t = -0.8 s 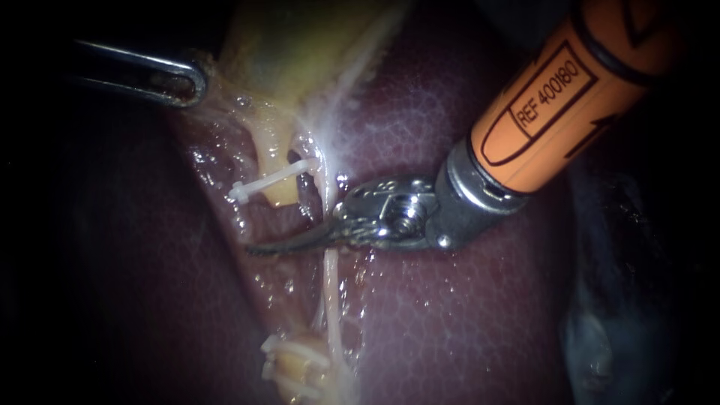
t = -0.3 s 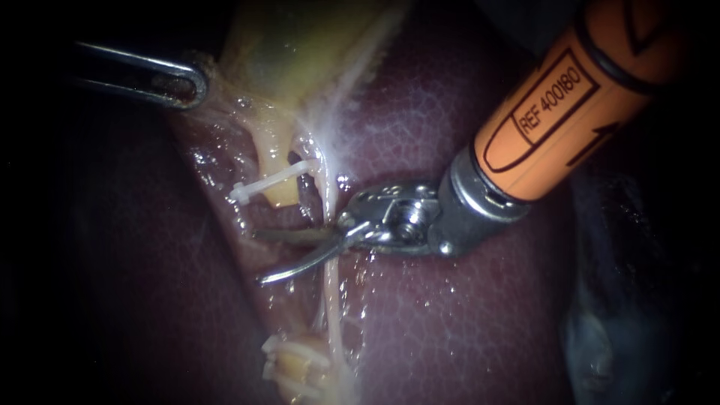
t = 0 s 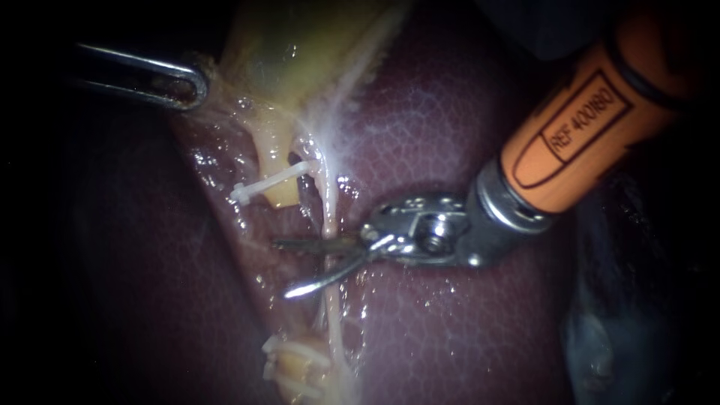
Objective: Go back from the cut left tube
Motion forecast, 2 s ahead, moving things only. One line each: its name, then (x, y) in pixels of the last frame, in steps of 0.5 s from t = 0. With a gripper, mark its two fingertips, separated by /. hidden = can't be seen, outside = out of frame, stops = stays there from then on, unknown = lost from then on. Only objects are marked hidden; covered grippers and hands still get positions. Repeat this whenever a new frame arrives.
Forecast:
yellow-green gallbladder with clipped duct: (304, 72) (306, 73) (311, 75) (328, 79) (334, 81)
left gripper: (207, 87)/(204, 96) (208, 88)/(205, 97) (218, 93)/(214, 102) (256, 114)/(253, 123) (273, 123)/(270, 132)
right gripper: (273, 244)/(285, 296) (363, 214)/(369, 279) (436, 189)/(438, 266) (441, 190)/(442, 266) (442, 189)/(443, 267)

